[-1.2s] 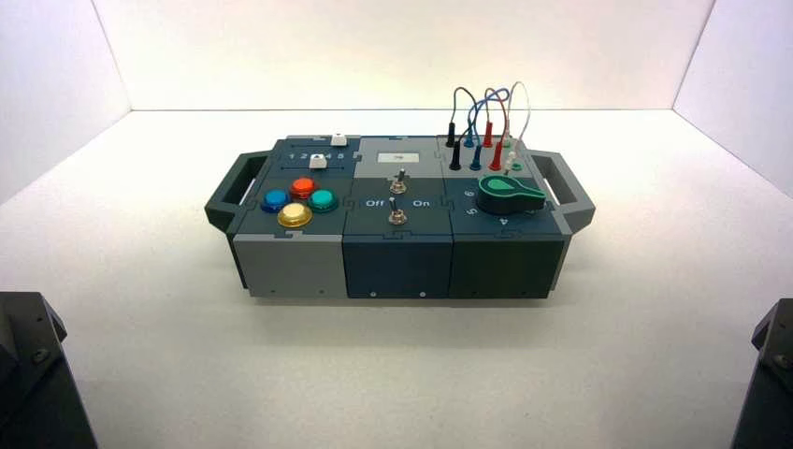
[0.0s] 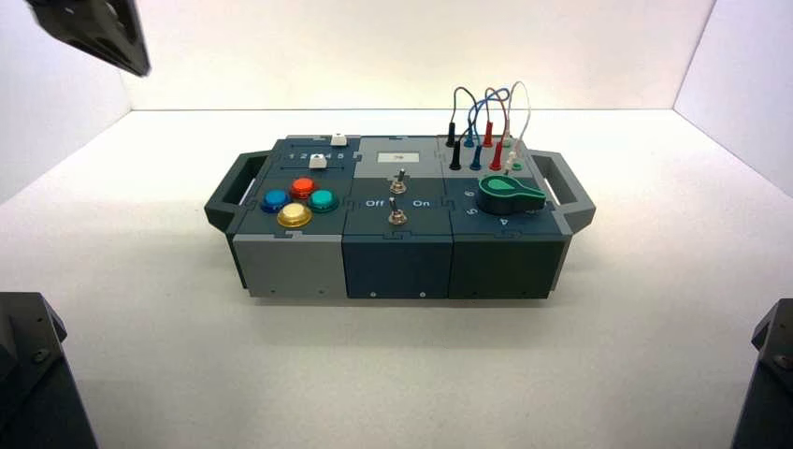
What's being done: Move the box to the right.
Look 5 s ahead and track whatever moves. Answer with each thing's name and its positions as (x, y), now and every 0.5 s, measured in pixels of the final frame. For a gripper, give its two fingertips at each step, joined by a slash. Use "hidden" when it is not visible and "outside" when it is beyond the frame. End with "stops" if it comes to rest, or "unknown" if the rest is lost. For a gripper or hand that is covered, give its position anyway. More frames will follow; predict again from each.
grey control box with handles: (399, 215) (399, 215) (399, 215) (399, 215) (420, 215) (443, 216) (455, 216) (455, 216) (471, 217) (495, 219) (518, 222)
robot's left gripper: (121, 68)/(121, 68) (197, 139)/(197, 139) (208, 188)/(208, 188) (211, 186)/(212, 186) (232, 186)/(232, 186) (257, 180)/(257, 180) (287, 184)/(288, 184) (294, 187)/(294, 187) (309, 188)/(309, 188) (334, 188)/(335, 188) (360, 194)/(360, 194)

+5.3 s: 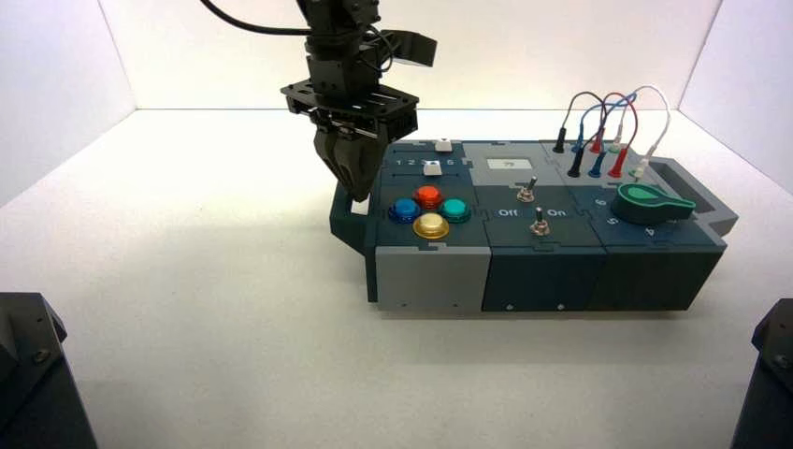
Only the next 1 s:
grey control box with handles: (532, 223) (562, 225) (580, 226)
robot's left gripper: (365, 195)/(365, 195) (397, 194)/(397, 194) (396, 183)/(397, 183)

